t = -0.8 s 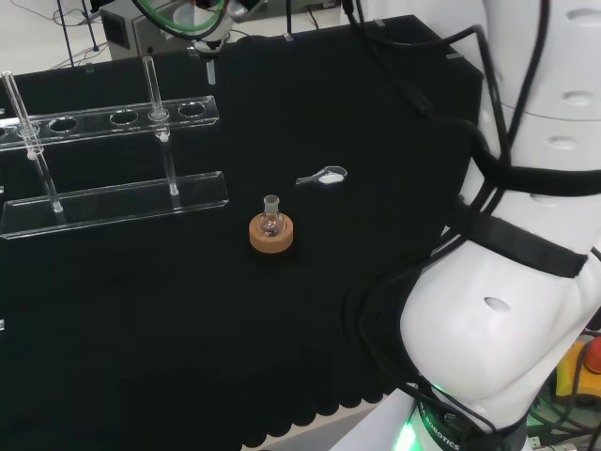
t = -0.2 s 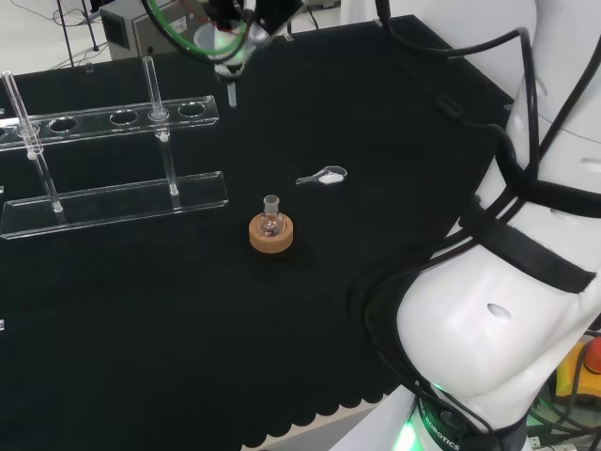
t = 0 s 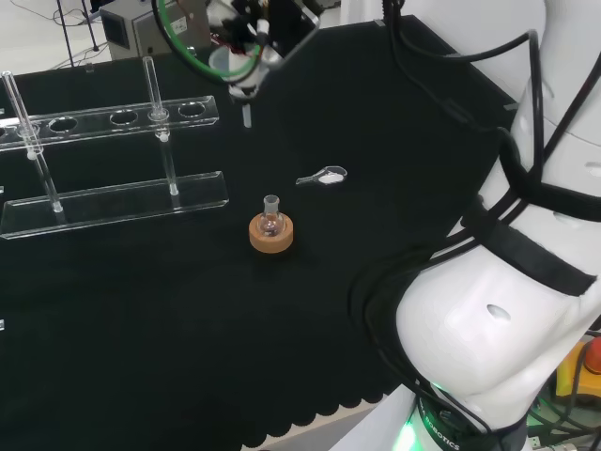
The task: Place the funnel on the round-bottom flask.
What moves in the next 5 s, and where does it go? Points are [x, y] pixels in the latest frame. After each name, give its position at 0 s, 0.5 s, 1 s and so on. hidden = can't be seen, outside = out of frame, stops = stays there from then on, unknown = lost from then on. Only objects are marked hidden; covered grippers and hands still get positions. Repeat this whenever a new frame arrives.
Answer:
translucent plastic funnel: [239, 79] [263, 109] [263, 128] [262, 135] [264, 144] [267, 153] [267, 160] [267, 164] [268, 167] [267, 171] [267, 173]
robot's hand: [242, 75] [266, 108] [268, 128] [269, 136] [269, 151] [272, 158] [272, 163] [271, 169] [271, 169] [270, 172] [269, 176]

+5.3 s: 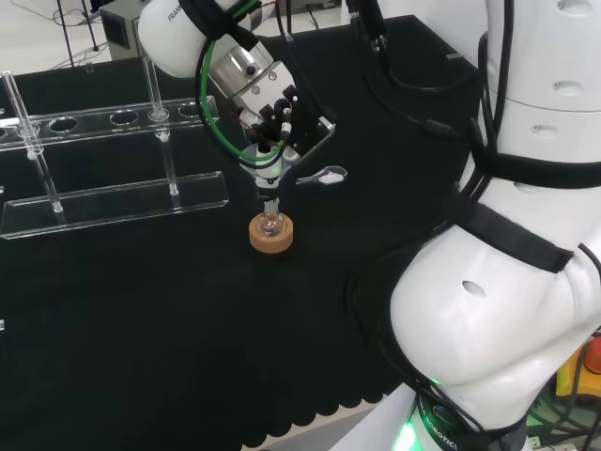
translucent plastic funnel: [267, 173] [268, 173] [268, 173] [271, 173] [272, 173] [273, 174] [274, 179] [275, 183] stops
robot's hand: [269, 175] [270, 176] [270, 176] [272, 177] [273, 176] [271, 177] [259, 169] [257, 166] [256, 160] [252, 148] [279, 119]

